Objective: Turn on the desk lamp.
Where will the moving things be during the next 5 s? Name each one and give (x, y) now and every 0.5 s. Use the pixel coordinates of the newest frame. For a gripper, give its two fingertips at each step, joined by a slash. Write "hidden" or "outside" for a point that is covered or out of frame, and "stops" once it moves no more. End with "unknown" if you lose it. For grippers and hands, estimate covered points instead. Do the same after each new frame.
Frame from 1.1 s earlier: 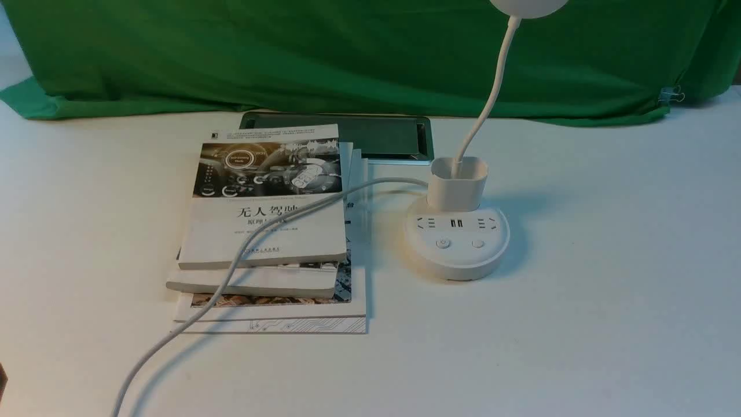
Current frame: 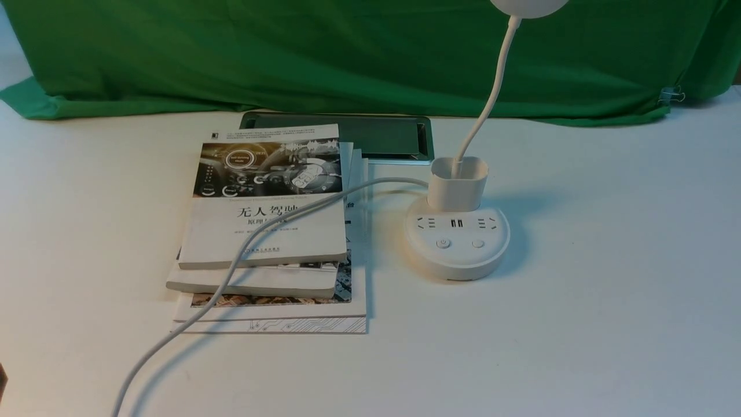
robot's right gripper: outside outside outside outside (595, 209)/(597, 207) (500, 224)/(502, 222) (482, 233)/(484, 232) (477, 237)/(479, 236) (487, 213)/(489, 211) (638, 149)/(643, 146) (733, 264)/outside

